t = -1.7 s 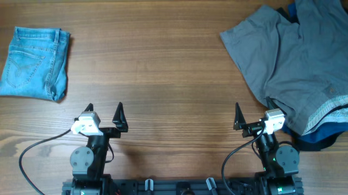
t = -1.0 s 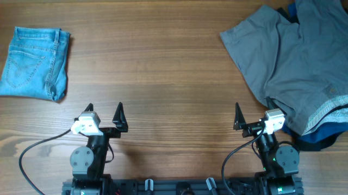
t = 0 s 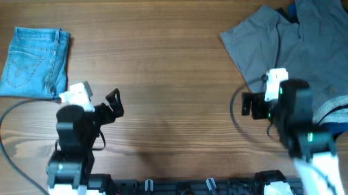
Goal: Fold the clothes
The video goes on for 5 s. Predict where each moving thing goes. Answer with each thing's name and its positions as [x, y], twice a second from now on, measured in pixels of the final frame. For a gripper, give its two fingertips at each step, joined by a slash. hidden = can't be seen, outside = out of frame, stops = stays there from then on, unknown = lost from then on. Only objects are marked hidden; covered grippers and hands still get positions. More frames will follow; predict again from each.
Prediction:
grey shorts: [299, 62] [299, 62] [299, 62] [278, 68] [252, 76] [250, 77] [225, 81] [200, 84] [194, 81] [180, 66] [161, 72]
robot's left gripper: [89, 97]/[117, 90] [92, 97]/[119, 89] [92, 97]/[119, 89] [92, 95]/[118, 88] [98, 95]/[124, 89] [153, 113]/[171, 102] [188, 121]/[188, 121] [128, 101]/[129, 100] [124, 95]/[124, 95] [96, 88]/[115, 72] [157, 120]/[170, 109]
robot's right gripper: [244, 93]/[274, 90] [260, 103]/[288, 107] [273, 112]/[273, 112] [222, 84]/[222, 84] [171, 102]/[196, 93] [228, 79]/[257, 81] [233, 73]/[261, 77] [191, 44]/[212, 42] [206, 41]/[206, 41] [234, 45]/[260, 49] [242, 71]/[268, 78]

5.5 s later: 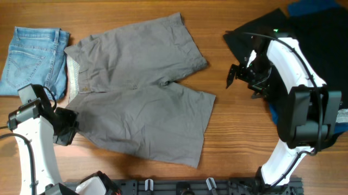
grey shorts: [142, 93] [142, 93] [159, 71] [162, 71] [162, 72] [168, 72] [175, 72] [160, 75] [157, 75] [165, 78] [185, 84]
robot's left gripper: [77, 129]/[77, 129] [80, 127]/[80, 127] [90, 106]/[91, 106] [104, 117]/[105, 115] [104, 117]/[105, 116] [104, 122]/[104, 122] [107, 108]/[107, 108] [99, 101]/[99, 101] [89, 115]/[101, 92] [88, 120]/[105, 98] [111, 109]/[130, 95]
robot's right gripper: [228, 86]/[252, 96] [198, 98]/[218, 103] [229, 69]/[230, 69] [226, 94]/[247, 109] [210, 125]/[225, 139] [241, 108]/[241, 108] [261, 53]/[262, 53] [205, 26]/[205, 26] [204, 44]/[225, 46] [235, 83]/[235, 83] [242, 69]/[267, 77]

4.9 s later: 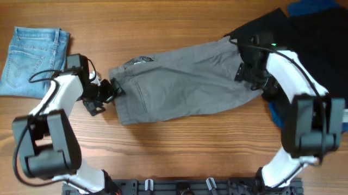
grey shorts: [185, 82] [184, 88] [174, 90] [165, 87] [172, 87] [178, 90] [183, 92] [188, 94] [194, 90] [195, 89] [123, 76]
robot's left gripper: [106, 108]/[125, 93] [133, 108]/[133, 108] [114, 85]/[115, 85] [113, 75]/[114, 75] [152, 73]/[152, 73] [167, 76]/[184, 76] [140, 70]/[158, 66] [135, 110]/[150, 106] [161, 69]/[181, 65] [182, 67]/[182, 67] [25, 28]/[26, 28]
robot's right gripper: [242, 80]/[266, 89] [230, 68]/[230, 68] [155, 107]/[155, 107] [192, 82]/[192, 82] [206, 93]/[207, 93] [220, 95]/[224, 95] [188, 97]/[192, 97] [223, 84]/[229, 85] [222, 81]/[232, 83] [222, 87]/[234, 90] [236, 84]/[250, 88]

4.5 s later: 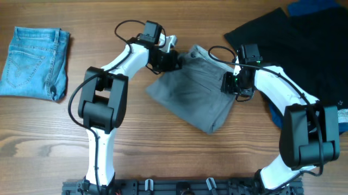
grey shorts: [195, 89] [123, 76] [52, 63] [38, 61] stops
robot's left gripper: [182, 67]/[182, 67] [25, 28]/[26, 28] outside/[14, 45] [117, 79]/[143, 73] [117, 92]/[144, 87] [105, 105]/[135, 104] [105, 105]/[135, 104] [105, 105]/[134, 104] [105, 105]/[134, 104] [105, 105]/[134, 104] [94, 117]/[119, 113]
robot's right gripper: [222, 87]/[234, 90] [236, 84]/[250, 88] [232, 83]/[255, 89] [227, 91]/[251, 95] [244, 104]/[273, 105] [255, 103]/[270, 120] [270, 94]/[297, 105] [259, 97]/[293, 95] [245, 102]/[276, 96] stops

